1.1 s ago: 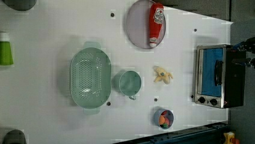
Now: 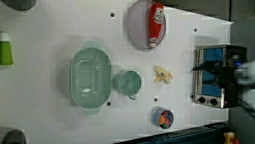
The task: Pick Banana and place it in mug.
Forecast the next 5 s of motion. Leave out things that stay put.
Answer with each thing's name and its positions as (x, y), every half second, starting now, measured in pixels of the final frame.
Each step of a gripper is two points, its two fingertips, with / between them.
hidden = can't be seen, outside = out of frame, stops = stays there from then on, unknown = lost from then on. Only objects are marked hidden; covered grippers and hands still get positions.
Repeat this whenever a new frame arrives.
yellow peeled banana toy: (163, 75) (163, 75) (163, 75) (163, 75) (167, 74) (187, 67) (189, 77) (161, 87) (143, 81) (129, 86) (128, 84)
black robot gripper: (191, 70)/(202, 82) (177, 73)/(184, 81) (162, 77)/(167, 79) (158, 78)/(160, 79) (162, 77)/(165, 78) (180, 71)/(183, 73) (182, 81)/(184, 83) (156, 91)/(158, 92) (137, 85)/(140, 86) (134, 86)/(137, 87) (145, 77)/(152, 82)

